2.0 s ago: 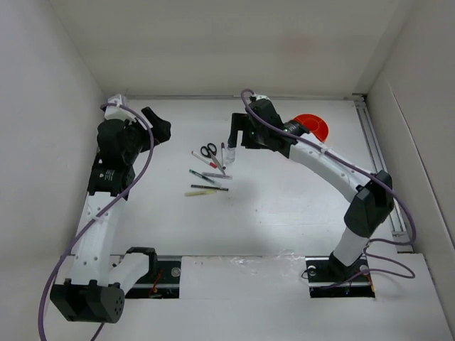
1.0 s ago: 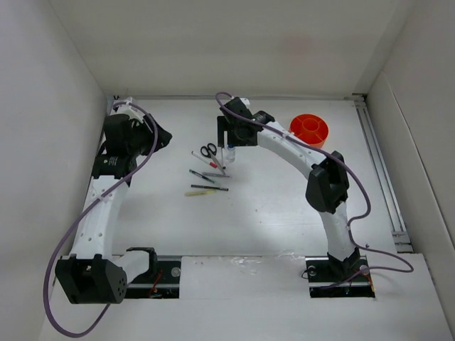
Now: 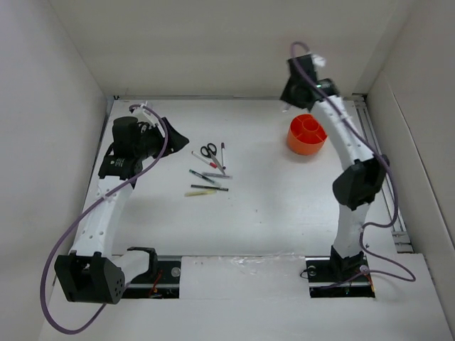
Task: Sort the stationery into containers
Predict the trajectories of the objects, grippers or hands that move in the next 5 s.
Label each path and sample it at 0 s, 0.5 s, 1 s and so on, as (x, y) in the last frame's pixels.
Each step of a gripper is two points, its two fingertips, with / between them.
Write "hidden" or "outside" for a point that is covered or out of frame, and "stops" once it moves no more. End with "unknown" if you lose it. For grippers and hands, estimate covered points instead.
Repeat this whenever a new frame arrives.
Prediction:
clear bottle with blue cap: (290, 102) (313, 111) (319, 119) (316, 120) (317, 103) (317, 106) (317, 109) (311, 116) hidden (309, 116) (309, 116)
robot's left gripper: (174, 144)/(187, 139) (179, 141)/(192, 137) (192, 132)/(205, 129) (193, 135)/(207, 133) (192, 139)/(206, 136) (191, 141)/(206, 138) (191, 141)/(206, 138) (191, 141)/(206, 138) (188, 141)/(199, 138) (172, 136)/(180, 133) (175, 148)/(183, 145)
robot's right gripper: (286, 98)/(293, 101) (324, 97)/(331, 101) (316, 115)/(323, 118) (313, 116)/(320, 120) (315, 101)/(322, 105) (314, 106)/(320, 110) (313, 109)/(319, 112) (311, 108)/(320, 113) (295, 100)/(295, 100) (219, 143)/(222, 143) (214, 146)/(219, 146)

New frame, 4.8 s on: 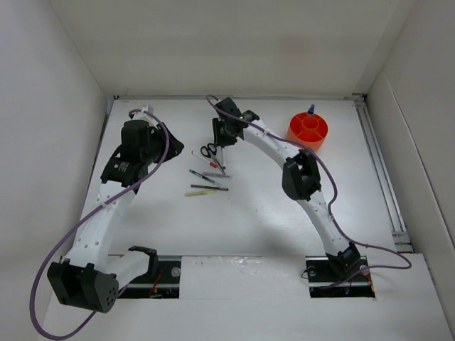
black-handled scissors: (213, 156) (213, 156) (212, 156) (207, 146) (278, 90) (338, 79) (341, 99) (334, 106) (331, 110) (325, 117) hidden
robot's left gripper: (174, 148)/(182, 144) (176, 150)/(183, 147) (176, 150)/(183, 147) (175, 150)/(183, 147) (179, 146)/(187, 143) (184, 145)/(191, 143) (186, 145)/(193, 142) stops
robot's right gripper: (215, 146)/(220, 146) (214, 149)/(218, 149) (215, 149)/(215, 149) (213, 145)/(213, 145) (261, 66)/(261, 66) (360, 83)/(360, 83) (357, 95)/(357, 95) (345, 101)/(345, 101) (345, 104)/(345, 104) (335, 116)/(335, 116) (338, 114)/(338, 114)

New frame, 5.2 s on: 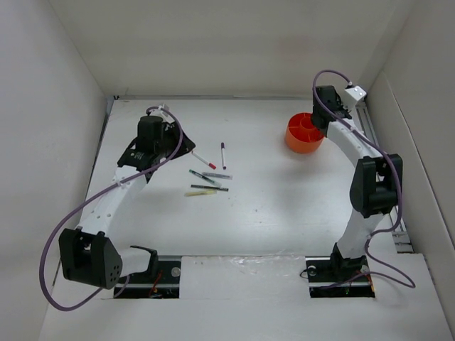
white marker with purple cap: (223, 156) (223, 156) (223, 156) (223, 156) (224, 156) (227, 151) (229, 151) (229, 151) (230, 151) (241, 140) (298, 76)
robot's left gripper: (186, 147)/(194, 144) (186, 148)/(193, 146) (185, 152)/(192, 149) (183, 154)/(190, 151) (183, 156)/(190, 153) (183, 156)/(190, 153) (184, 157)/(192, 154) stops
robot's right gripper: (336, 117)/(337, 118) (331, 118)/(335, 122) (245, 123)/(246, 124) (221, 144)/(233, 145) (221, 148)/(223, 148) (232, 133)/(232, 133) (315, 62)/(315, 62) (219, 138)/(232, 139) (227, 145)/(232, 145) (233, 147)/(233, 147) (297, 69)/(297, 69)

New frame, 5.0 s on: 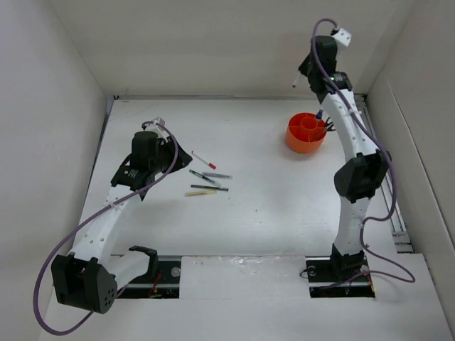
white marker with purple cap: (299, 74) (291, 83) (267, 104) (256, 124) (251, 120) (250, 120) (251, 125) (253, 128) (264, 118) (304, 96) (309, 103)
robot's left gripper: (183, 160)/(191, 157) (194, 154)/(203, 150) (236, 114)/(249, 115) (250, 123)/(260, 124) (255, 122)/(261, 123) (257, 124)/(259, 124) (257, 131)/(259, 132) (258, 135)/(261, 136) (248, 127)/(264, 133) (229, 142)/(244, 143) (222, 153)/(238, 153)
robot's right gripper: (304, 64)/(304, 64) (297, 82)/(297, 82) (272, 92)/(272, 92) (253, 115)/(253, 115) (249, 112)/(249, 112) (256, 108)/(257, 110) (257, 108)/(263, 114) (253, 115)/(253, 116) (266, 100)/(267, 101) (313, 84)/(314, 85) (315, 92)/(317, 93)

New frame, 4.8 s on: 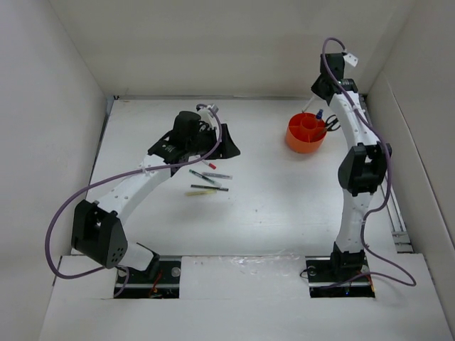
white marker with purple cap: (311, 100) (304, 107) (301, 117) stops
white marker with red cap: (204, 160) (204, 160) (204, 160) (204, 160) (204, 160) (209, 159) (235, 152) (254, 150) (258, 150) (258, 151) (263, 137)
robot's left gripper: (224, 152)/(240, 152) (222, 153)/(238, 153) (221, 154)/(236, 154) (204, 136)/(218, 133) (184, 125)/(199, 119) (173, 125)/(188, 119) (176, 132)/(190, 127) (191, 151)/(206, 147) (194, 150)/(208, 146) (193, 152)/(207, 148) (205, 158)/(219, 156)
robot's right gripper: (318, 89)/(320, 90) (308, 95)/(310, 96) (300, 104)/(312, 109) (251, 107)/(251, 107) (191, 152)/(206, 149) (201, 160)/(209, 159) (229, 153)/(230, 153) (249, 138)/(260, 140) (253, 139)/(264, 140) (257, 143)/(257, 143) (265, 113)/(265, 113)

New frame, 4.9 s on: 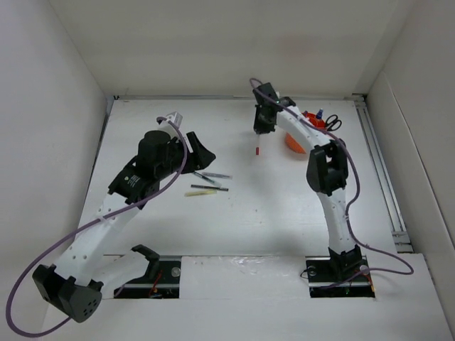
white marker with red cap: (258, 141) (286, 117) (306, 100) hidden hidden (299, 119) stops
purple pen with clear cap: (217, 175) (217, 175) (217, 175) (217, 175) (217, 175) (217, 175) (217, 175) (217, 175) (218, 173) (221, 170) (224, 168)
robot's left gripper: (201, 158)/(214, 155) (212, 160)/(226, 159) (213, 162)/(226, 161) (214, 163)/(227, 162) (213, 163)/(227, 162) (194, 147)/(210, 143) (185, 144)/(203, 137) (184, 134)/(205, 126) (166, 113)/(181, 104) (170, 124)/(185, 115) (171, 126)/(186, 118)
robot's right gripper: (259, 132)/(259, 132) (324, 63)/(324, 63) (315, 86)/(315, 86) (307, 100)/(307, 100) (300, 101)/(309, 106) (280, 105)/(280, 105) (223, 163)/(232, 161) (212, 171)/(225, 167) (213, 174)/(221, 171) (220, 168)/(221, 168) (218, 161)/(226, 159)

